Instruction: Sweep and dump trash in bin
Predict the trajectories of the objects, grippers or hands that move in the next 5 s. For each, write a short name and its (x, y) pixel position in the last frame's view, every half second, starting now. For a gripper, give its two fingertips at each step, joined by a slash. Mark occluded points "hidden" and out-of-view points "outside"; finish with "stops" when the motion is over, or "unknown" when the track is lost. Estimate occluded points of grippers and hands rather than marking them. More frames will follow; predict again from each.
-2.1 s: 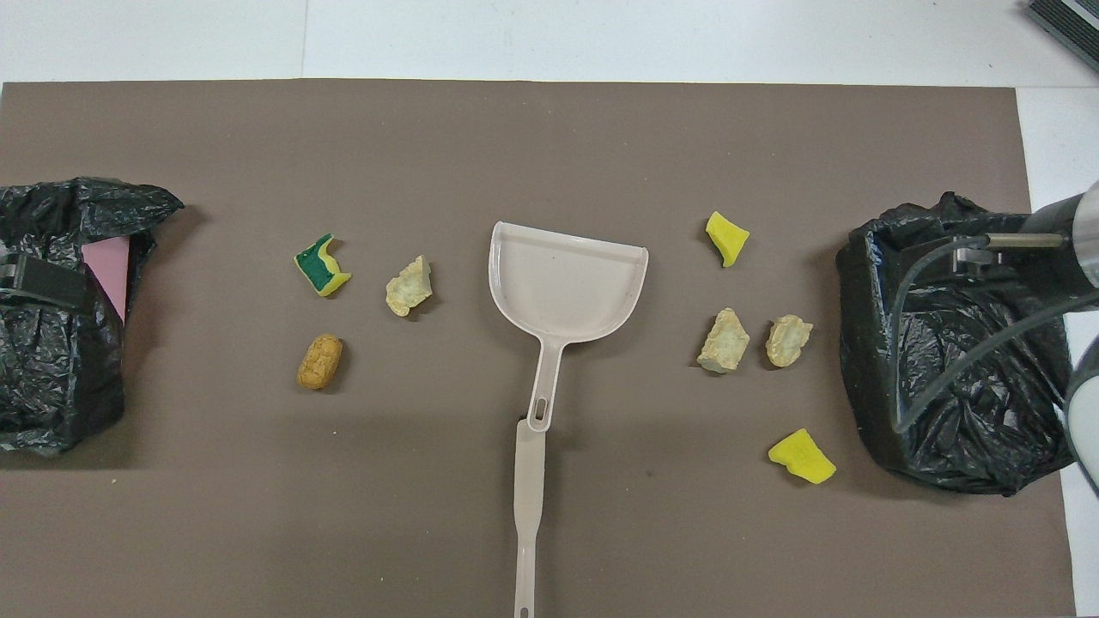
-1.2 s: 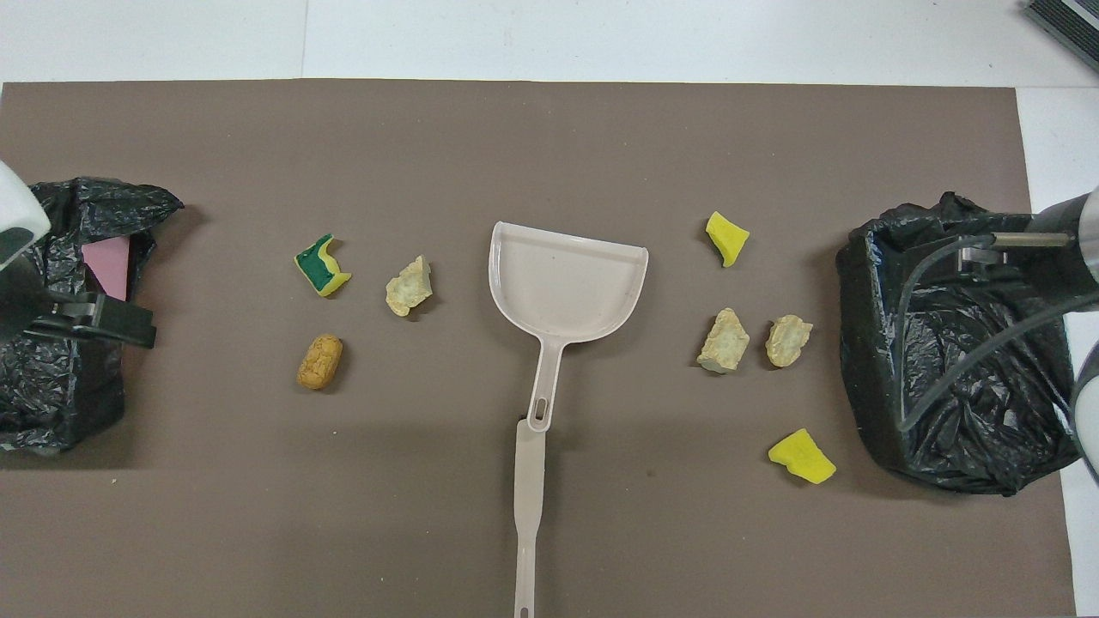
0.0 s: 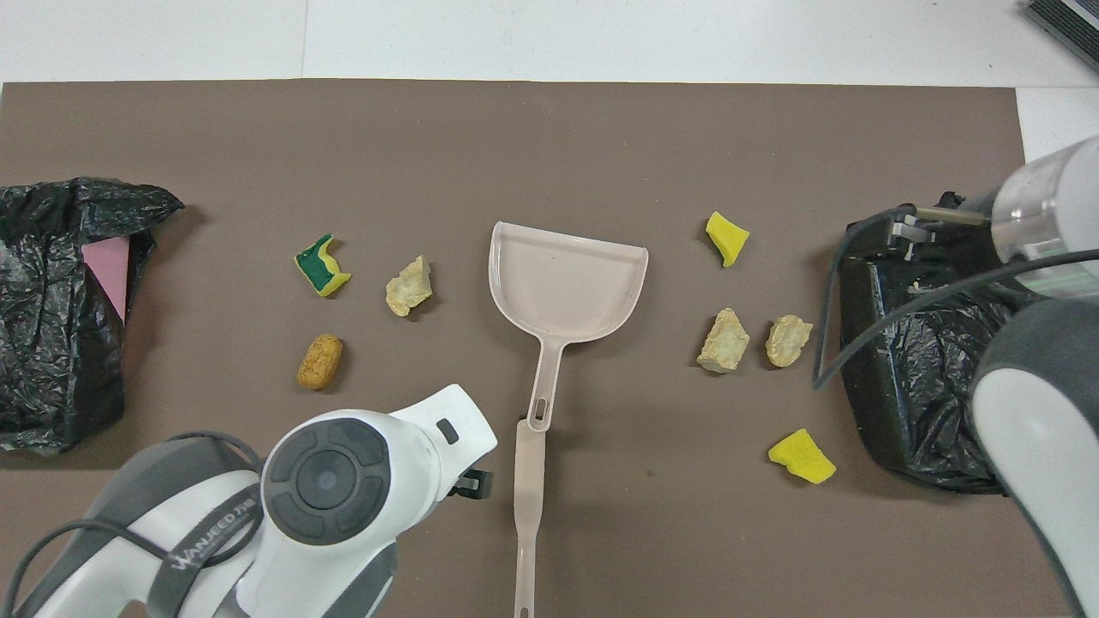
beige dustpan: (565, 302) (565, 302) (565, 302) (565, 302) (568, 301) (571, 290) (565, 262) (583, 262) (596, 279) (593, 294) (574, 321)
beige hand brush: (529, 518) (529, 518) (529, 518) (529, 518) (513, 518) (454, 506) (362, 470) (304, 407) (271, 342) (305, 310) (392, 332)
green and yellow sponge piece: (321, 266) (321, 266) (321, 266) (321, 266) (321, 266) (321, 266) (321, 266) (321, 266) (322, 266) (353, 264) (445, 294)
pale jagged food chunk: (409, 287) (409, 287) (409, 287) (409, 287) (409, 287) (409, 287) (409, 287) (409, 287) (409, 287) (411, 287) (472, 299)
robot's left gripper: (463, 473)/(388, 461) (535, 532)/(466, 522) (557, 559)/(491, 550) (538, 560)/(507, 556) (531, 560)/(513, 559) (471, 542)/(453, 543) (384, 497)/(365, 504) (295, 442)/(276, 447) (280, 375)/(261, 376) (305, 343)/(288, 339) (384, 366)/(368, 359)
robot's right gripper: (950, 275)/(855, 257) (776, 300)/(696, 271) (642, 354)/(576, 326) (579, 386)/(517, 366) (568, 388)/(529, 375) (567, 376)/(545, 373) (592, 339)/(570, 341) (649, 316)/(632, 330) (684, 288)/(678, 309) (672, 274)/(674, 295) (652, 290)/(655, 312)

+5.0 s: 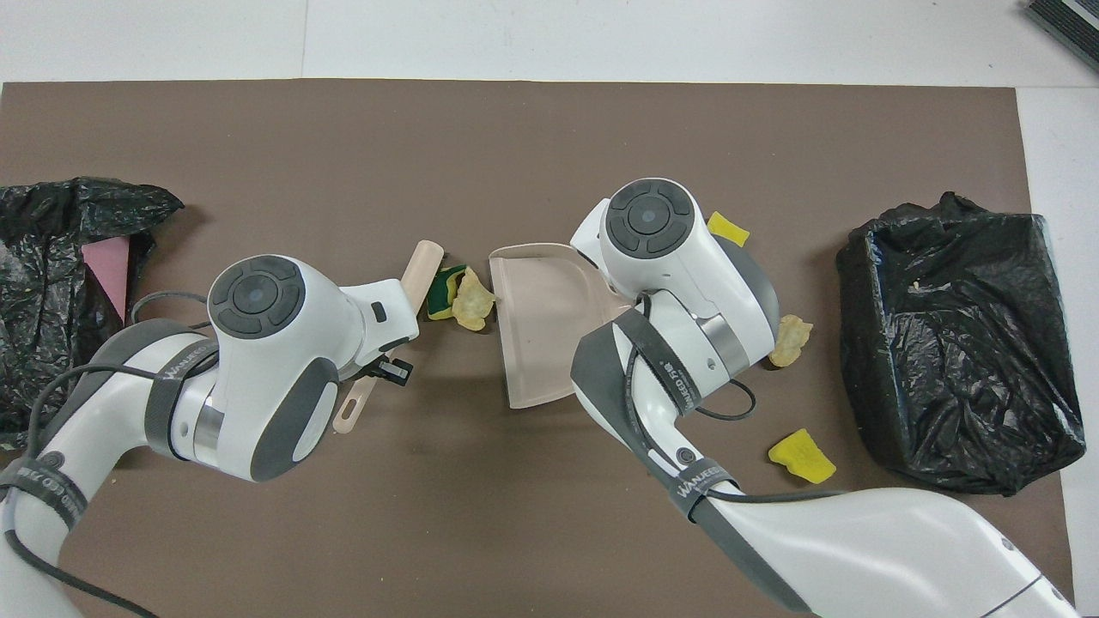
beige dustpan: (574, 321) (577, 327) (577, 330) (577, 330) (577, 330) (577, 330) (578, 328) (586, 317) (629, 292) (727, 266) (875, 274)
beige hand brush: (393, 331) (332, 348) (278, 368) (305, 378) (389, 367) (507, 397) (518, 395) (467, 401) (457, 441) (498, 486) (511, 501)
green and yellow sponge piece: (445, 294) (441, 294) (441, 294) (441, 294) (465, 299) (556, 320) (550, 323) (529, 318) (570, 292) (669, 267) (810, 281)
pale jagged food chunk: (472, 299) (472, 299) (472, 299) (472, 299) (496, 300) (586, 306) (585, 311) (581, 302) (628, 277) (732, 255) (875, 264)
brown oval nugget: hidden hidden (322, 360) (339, 357) (426, 348) (567, 372) (582, 363) (590, 352) (635, 332) (738, 314) (883, 325)
robot's left gripper: (384, 366)/(368, 360) (323, 372)/(306, 368) (261, 411)/(244, 410) (314, 411)/(296, 412) (388, 390)/(372, 389) (513, 431)/(497, 429) (548, 423)/(532, 425) (469, 426)/(453, 428) (476, 482)/(458, 485) (513, 528)/(496, 531) (533, 532)/(503, 537)
robot's right gripper: (651, 290)/(655, 311) (653, 297)/(656, 318) (654, 300)/(657, 321) (654, 301)/(658, 322) (655, 301)/(658, 322) (656, 302)/(659, 323) (656, 302)/(659, 323) (662, 294)/(665, 315) (700, 269)/(700, 291) (826, 255)/(826, 279) (991, 264)/(993, 289)

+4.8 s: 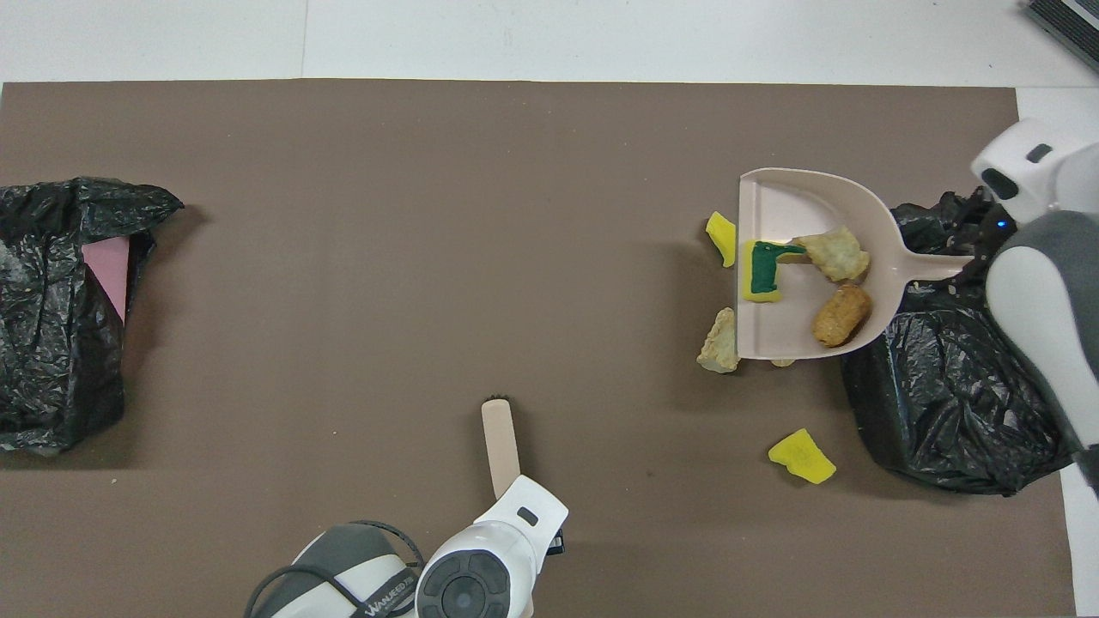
beige dustpan: (833, 264) (969, 297) (1024, 317) (1028, 325) (1037, 332) (1055, 332) (1055, 317) (987, 285) (877, 250) (758, 209) (671, 192)
green and yellow sponge piece: (769, 270) (902, 307) (957, 329) (931, 345) (915, 357) (918, 358) (917, 360) (917, 360) hidden (917, 360) (917, 360)
pale jagged food chunk: (833, 254) (969, 285) (1027, 303) (979, 315) (953, 322) (964, 315) (967, 312) (967, 312) (967, 312) hidden (967, 312)
brown oval nugget: (841, 314) (977, 350) (1039, 365) (992, 373) (962, 379) (970, 376) (967, 374) (967, 374) hidden (967, 374) (967, 374)
robot's left gripper: (526, 536)/(508, 539) (540, 490)/(477, 504) (445, 378)/(381, 391) (336, 304)/(269, 303) (227, 275)/(158, 272) (157, 263)/(75, 255) (120, 269)/(28, 268) (106, 283)/(11, 286) (92, 299)/outside stops
robot's right gripper: (937, 259)/(937, 284) (1087, 287)/(1089, 312) outside outside outside outside outside outside (1005, 236)/(1000, 267) (855, 245)/(839, 268) (742, 266)/(718, 277)

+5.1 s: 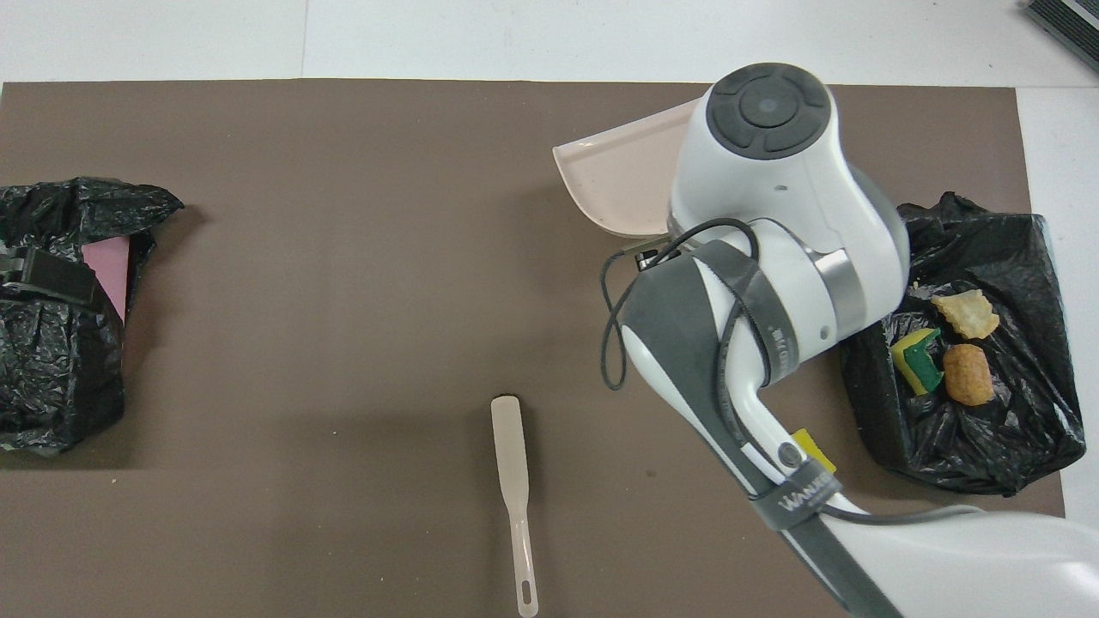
beige dustpan: (651, 189) (559, 226) (516, 247) (515, 255) (515, 256) (515, 256) (515, 256) (515, 256) (515, 256) (515, 255) (504, 246)
robot's left gripper: (91, 301)/outside (96, 303)/outside (96, 303)/outside (111, 302)/(15, 302) (165, 288)/(76, 285) (272, 280)/(197, 270) (387, 285)/(320, 274) (494, 311)/(427, 307) (530, 316)/(470, 316) (527, 319)/(495, 319) (517, 314)/(497, 315)
robot's right gripper: (702, 271)/(678, 277) (569, 303)/(545, 302) (521, 315)/(499, 314) (521, 321)/(499, 320) (524, 320)/(484, 317) (530, 379)/(468, 380) (553, 514)/(491, 526) (549, 553)/(496, 567) (541, 541)/(495, 552) (523, 548)/(505, 552) (537, 553)/(518, 557)

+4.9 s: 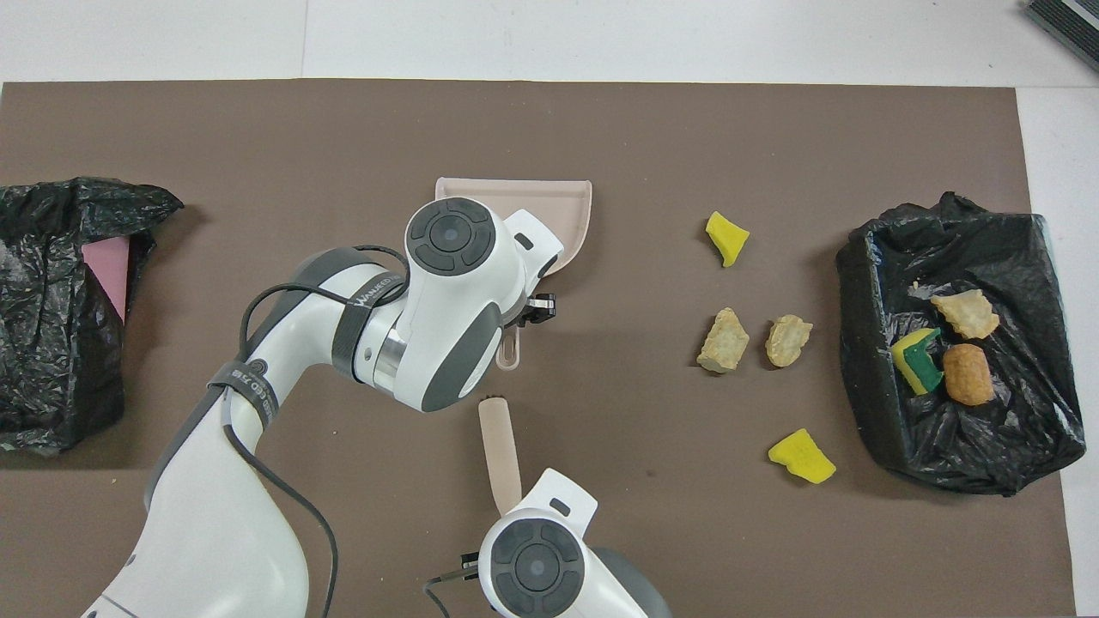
beige dustpan: (512, 252) (466, 213) (449, 213) (456, 297) (508, 349) (558, 389) (574, 400) stops
beige hand brush: (510, 501) (624, 488) (744, 482) (799, 509) (829, 531) (844, 536) (808, 492) (786, 447) (808, 458) (819, 520) (817, 531)
robot's left gripper: (521, 317)/(500, 318) (473, 280)/(451, 280) (397, 289)/(377, 277) (355, 355)/(343, 334) (415, 394)/(407, 373) (472, 422)/(467, 401) (485, 432)/(480, 411) (490, 437)/(484, 416) stops
robot's right gripper: (527, 551)/(509, 555) (642, 548)/(621, 550) (768, 536)/(747, 533) (822, 561)/(800, 557) (848, 598)/(825, 594) (857, 602)/(835, 597) (813, 556)/(793, 551) (774, 476)/(754, 472) (826, 512)/(804, 506) (822, 586)/(802, 577) (822, 591)/(803, 580)

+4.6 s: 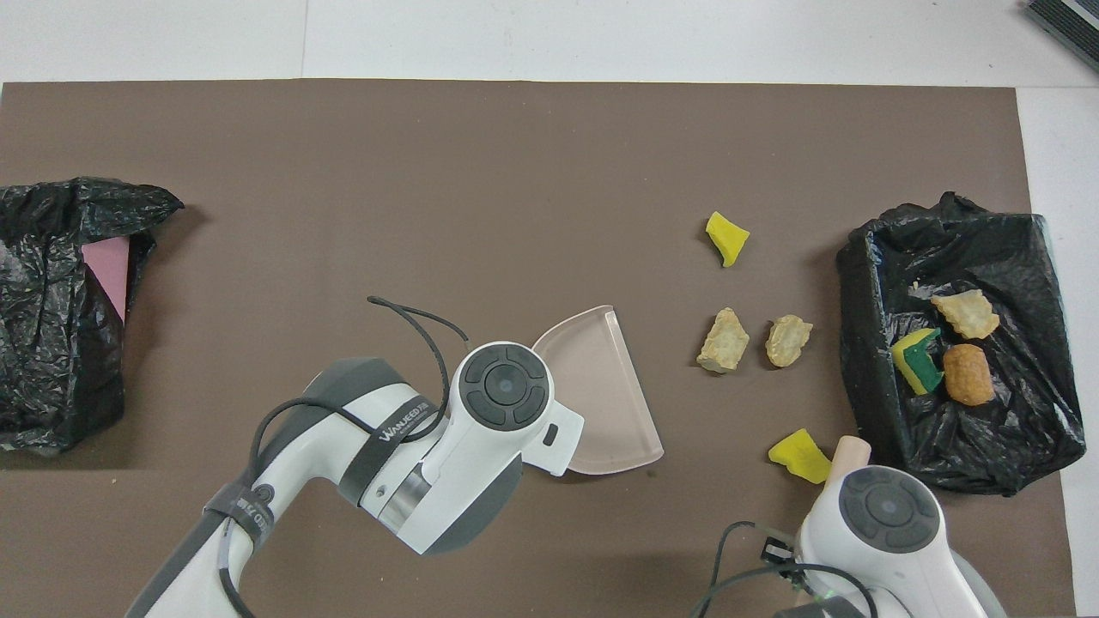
beige hand brush: (822, 536) (816, 530) (802, 503) (767, 426) (725, 383) (676, 417) (686, 423) (763, 385) (831, 382) (813, 397) (711, 412)
yellow sponge piece: (802, 457) (797, 455) (781, 439) (735, 385) (693, 346) (627, 363) (587, 379) stops
bread piece with orange crust: (723, 342) (723, 342) (723, 342) (717, 336) (687, 314) (650, 306) (637, 307) stops
small pale food chunk: (788, 340) (788, 340) (788, 340) (785, 336) (775, 327) (775, 330) hidden hidden (788, 338) (769, 344) (663, 380)
robot's right gripper: (820, 592)/(800, 583) (818, 587)/(799, 577) (792, 561)/(775, 551) (748, 467)/(731, 459) (725, 426)/(708, 422) (686, 460)/(668, 462) (680, 499)/(662, 503) (776, 428)/(756, 430) (854, 426)/(834, 426) (842, 436)/(823, 436) (721, 464)/(704, 469)

